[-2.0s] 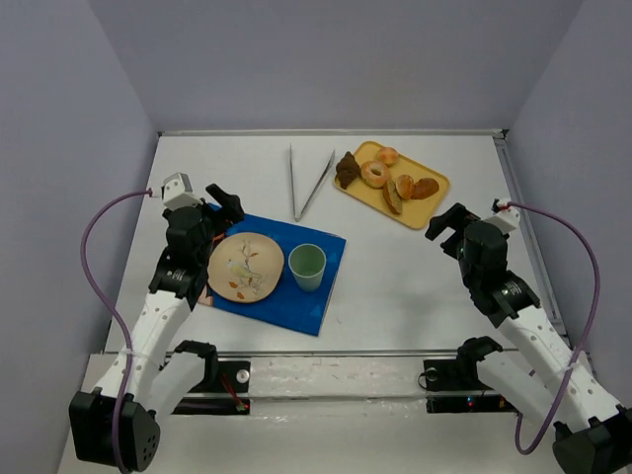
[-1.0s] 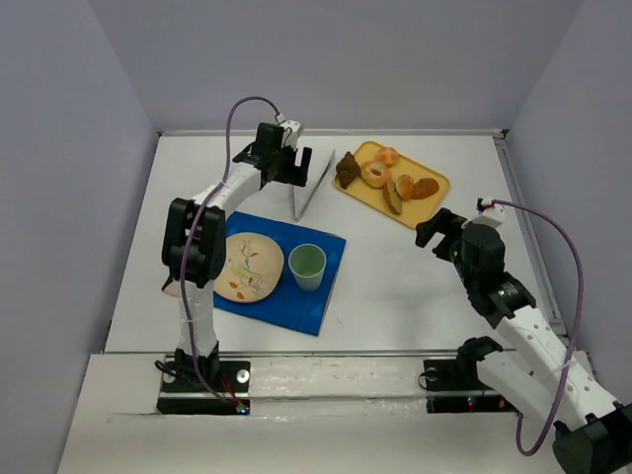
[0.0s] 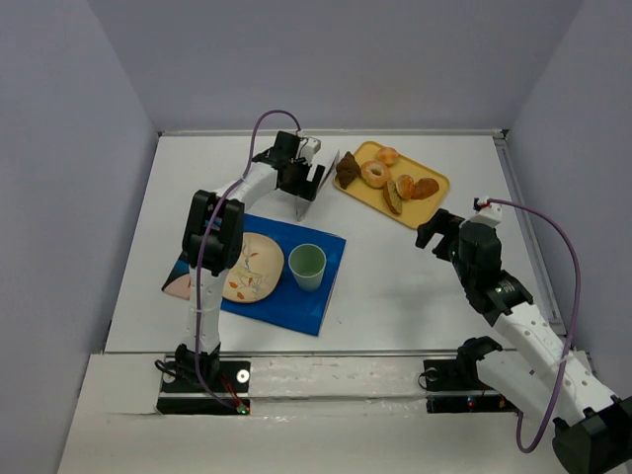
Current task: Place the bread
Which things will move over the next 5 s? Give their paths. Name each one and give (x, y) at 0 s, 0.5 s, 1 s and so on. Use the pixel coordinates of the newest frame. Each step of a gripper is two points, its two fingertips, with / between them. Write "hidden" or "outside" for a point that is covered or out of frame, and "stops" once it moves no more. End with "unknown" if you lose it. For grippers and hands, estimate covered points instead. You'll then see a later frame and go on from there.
metal tongs: (310, 182) (309, 180) (307, 176) (302, 161) (295, 127) (311, 152) (326, 181) (333, 178) (338, 177) stops
robot's left gripper: (291, 188)/(315, 197) (290, 187)/(314, 196) (290, 184)/(311, 191) (295, 185)/(305, 188) (290, 136)/(300, 138) (299, 171)/(314, 172) (311, 186)/(329, 188) (319, 184)/(338, 186) (323, 185)/(341, 188) (328, 184)/(340, 186) (329, 181)/(341, 184)
robot's right gripper: (420, 226)/(453, 236) (422, 225)/(454, 236) (424, 224)/(456, 235) (426, 223)/(458, 234) (427, 223)/(459, 234) (429, 223)/(461, 234) (429, 225)/(461, 236) stops

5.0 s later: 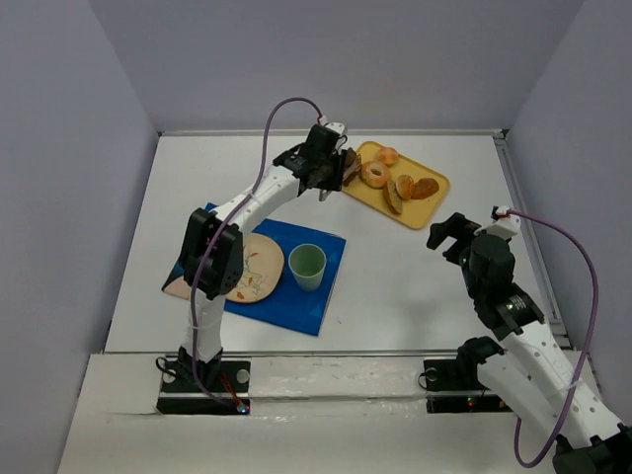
metal tongs: (338, 174) (298, 177) (237, 255) (240, 277) (240, 270) (234, 233) (298, 187) (354, 173) (358, 180) stops
dark brown croissant: (350, 166) (307, 148) (233, 234) (238, 261) (239, 261) (239, 262) (239, 262) (239, 262) (239, 262) hidden hidden
robot's left gripper: (329, 182)/(341, 184) (287, 186)/(300, 185) (230, 268)/(242, 261) (234, 293)/(246, 285) (229, 292)/(249, 279) (227, 246)/(241, 237) (288, 199)/(302, 196) (348, 181)/(360, 181) (346, 187)/(362, 186) (345, 190)/(359, 188) (351, 193)/(362, 192)
robot's right gripper: (434, 224)/(466, 237) (435, 224)/(467, 237) (434, 224)/(466, 237) (436, 224)/(467, 237) (441, 225)/(471, 240) (443, 225)/(473, 240) (442, 225)/(472, 241) (443, 225)/(473, 241) stops

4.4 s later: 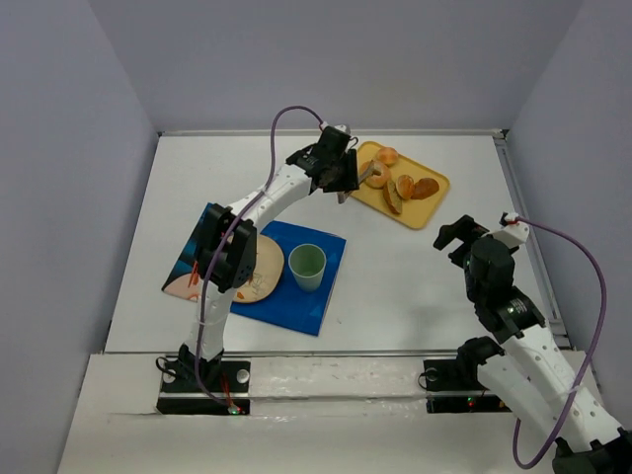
metal tongs: (357, 179) (357, 181) (357, 183) (342, 186) (303, 195) (264, 203) (239, 240) (250, 224) (269, 182) (283, 165) (284, 175)
ring-shaped bagel: (375, 174) (377, 174) (378, 175) (361, 178) (316, 186) (271, 193) (244, 220) hidden (243, 224) stops
robot's left gripper: (344, 188)/(359, 187) (350, 193)/(362, 192) (351, 195)/(361, 194) (347, 183)/(356, 182) (340, 175)/(349, 175) (265, 203)/(274, 200) (233, 254)/(240, 251) (237, 252)/(243, 248) (270, 174)/(276, 172) (274, 175)/(298, 174) (266, 171)/(294, 169)

